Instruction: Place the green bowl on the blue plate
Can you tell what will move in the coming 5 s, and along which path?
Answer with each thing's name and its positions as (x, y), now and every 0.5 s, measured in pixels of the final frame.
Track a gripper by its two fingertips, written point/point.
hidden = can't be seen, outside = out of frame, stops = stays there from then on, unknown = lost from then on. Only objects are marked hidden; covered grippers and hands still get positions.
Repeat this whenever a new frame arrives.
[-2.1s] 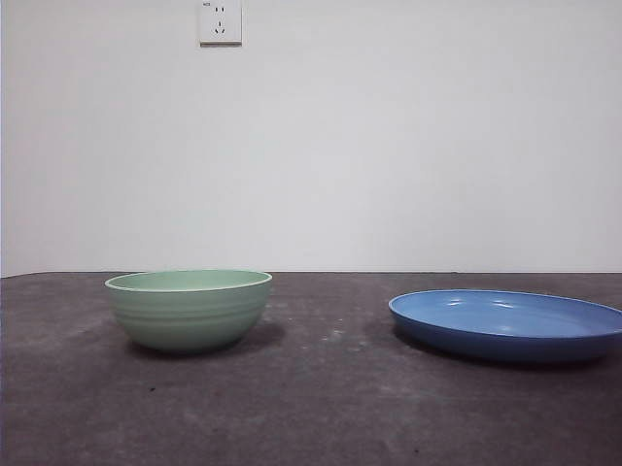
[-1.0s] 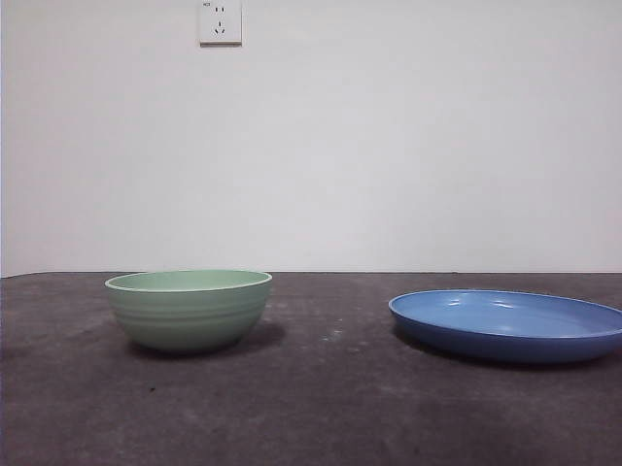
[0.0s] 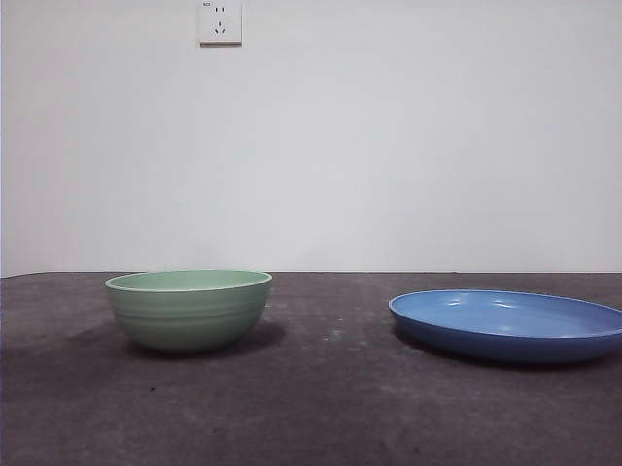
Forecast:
green bowl: (189, 311) (189, 311) (189, 311) (189, 311) (189, 311) (189, 311) (189, 311) (187, 310) (194, 296) (258, 241) (375, 193)
left gripper: outside outside outside (24, 105)/(94, 48) (66, 182)/(139, 155) (87, 259)/(158, 246) (98, 296)/(155, 287) (111, 292)/(131, 291) (125, 276)/(140, 280) (186, 224)/(199, 226) (299, 190)/(313, 188)

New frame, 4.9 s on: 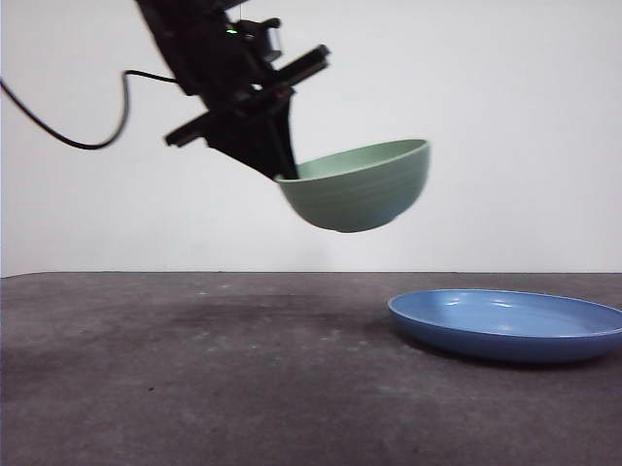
green bowl: (355, 184) (452, 226) (490, 273) (495, 293) (502, 299) stops
left gripper: (279, 182)/(294, 181) (374, 223)/(386, 219) (411, 267)/(422, 265) (412, 288)/(429, 282) (400, 267)/(441, 252) (374, 161)/(414, 143) (311, 38)/(350, 13) outside (205, 43)/(231, 0) (193, 68)/(218, 2) (191, 73)/(215, 2)

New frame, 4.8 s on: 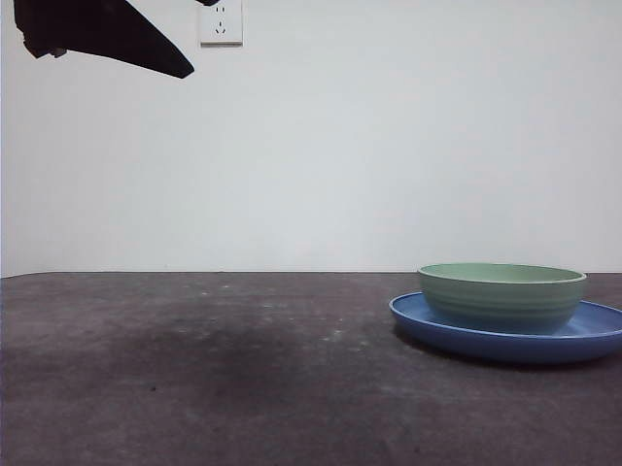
green bowl: (502, 299) (502, 299) (502, 299) (498, 298) (488, 257) (411, 224) (325, 237) (301, 303) stops
blue plate: (509, 326) (509, 326) (509, 326) (507, 326) (499, 285) (420, 253) (331, 267) (309, 333) stops
right gripper: outside outside (595, 293)/(620, 313) (593, 313)/(613, 323) (582, 279)/(598, 284) (506, 247)/(521, 251) (422, 261)/(437, 264) (404, 323)/(419, 325) (408, 272)/(444, 289) (464, 118)/(502, 145) (549, 10)/(583, 65)

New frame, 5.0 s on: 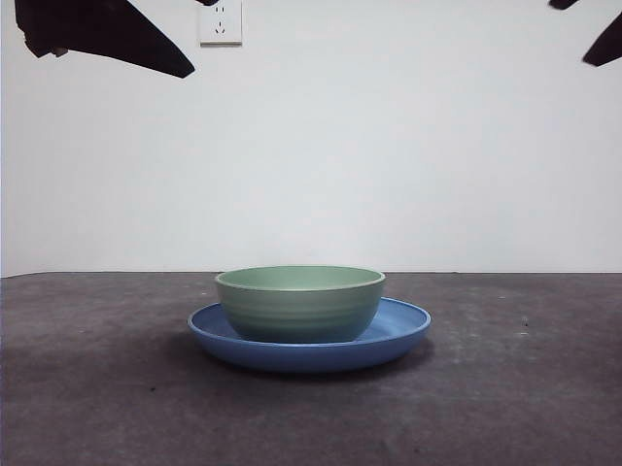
left gripper: (191, 73)/(215, 2) (191, 72)/(215, 3) (200, 46)/(207, 32) (201, 45)/(207, 33) (201, 45)/(207, 33) outside outside outside outside outside outside
right gripper: (552, 6)/(586, 62) (559, 3)/(590, 59) (570, 27)/(576, 36) stops

